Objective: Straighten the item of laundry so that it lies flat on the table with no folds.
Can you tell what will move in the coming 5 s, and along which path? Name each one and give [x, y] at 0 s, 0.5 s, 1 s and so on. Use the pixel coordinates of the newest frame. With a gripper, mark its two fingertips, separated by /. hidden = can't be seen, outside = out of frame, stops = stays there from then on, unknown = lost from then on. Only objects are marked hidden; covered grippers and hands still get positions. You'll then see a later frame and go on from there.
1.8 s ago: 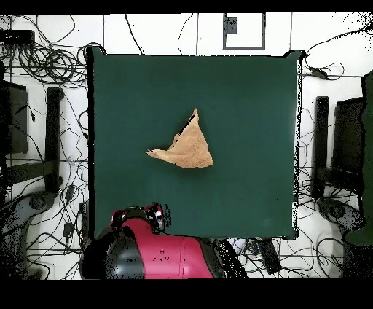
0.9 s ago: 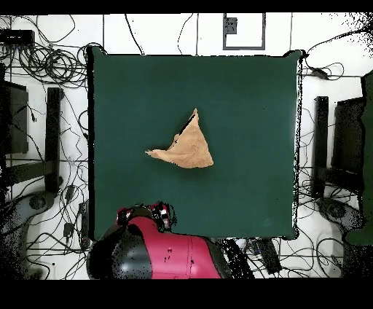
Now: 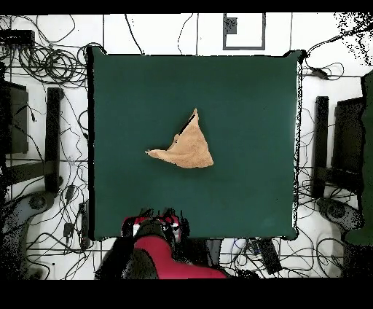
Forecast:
gripper: [154, 208]/[170, 208] [164, 208]/[180, 209] [165, 201]/[180, 203] [164, 202]/[178, 203] [158, 205]/[172, 206] [153, 210]/[166, 209] [153, 211]/[166, 211] [152, 208]/[165, 207] [147, 184]/[160, 183] [149, 160]/[161, 159] [154, 162]/[166, 161]

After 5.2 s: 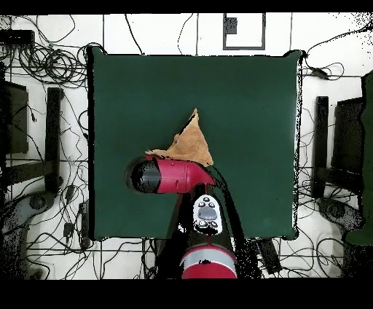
gripper: [155, 162]/[166, 161] [157, 157]/[168, 156] [162, 141]/[174, 139] [174, 133]/[187, 133] [171, 152]/[183, 151] [167, 177]/[179, 176] [163, 185]/[175, 184] [171, 183]/[183, 179] [177, 173]/[188, 168] [189, 161]/[201, 158] [195, 148]/[208, 147]

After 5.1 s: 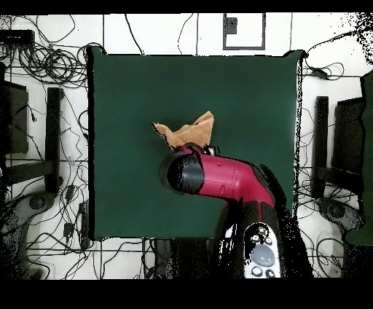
gripper: [188, 148]/[201, 148] [171, 150]/[183, 151] [155, 157]/[167, 157] [142, 173]/[154, 170] [151, 173]/[163, 171] [158, 172]/[170, 170] [162, 167]/[174, 166] [166, 155]/[178, 154] stops

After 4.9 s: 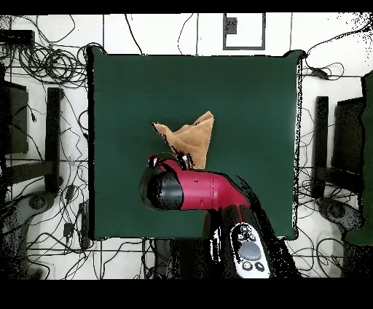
gripper: [166, 152]/[179, 151] [164, 153]/[176, 151] [161, 155]/[173, 153] [161, 160]/[172, 159] [162, 165]/[173, 163] [162, 164]/[173, 163] [163, 159]/[174, 158] [165, 153]/[176, 151] [164, 150]/[176, 149] [165, 149]/[177, 148] [165, 147]/[178, 146]

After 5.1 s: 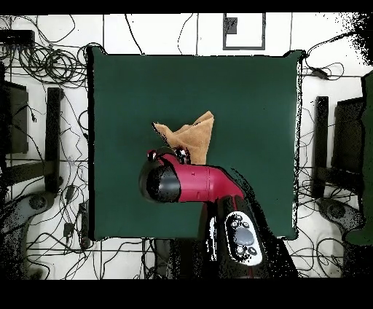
gripper: [165, 148]/[178, 146] [166, 148]/[178, 147] [176, 147]/[188, 147] [203, 148]/[216, 149] [208, 151]/[220, 152] [206, 152]/[218, 152] [201, 151]/[213, 152] [187, 152]/[199, 152] [185, 156]/[197, 155] [184, 159]/[196, 159] [184, 167]/[196, 166]

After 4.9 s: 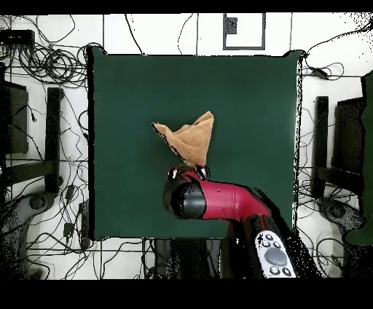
gripper: [184, 167]/[196, 166] [181, 164]/[193, 163] [176, 152]/[188, 151] [178, 144]/[190, 143] [180, 136]/[192, 135] [181, 133]/[193, 132] [182, 133]/[193, 132] [183, 139]/[196, 138] [190, 157]/[203, 157] [192, 168]/[204, 168] [191, 170]/[204, 170]

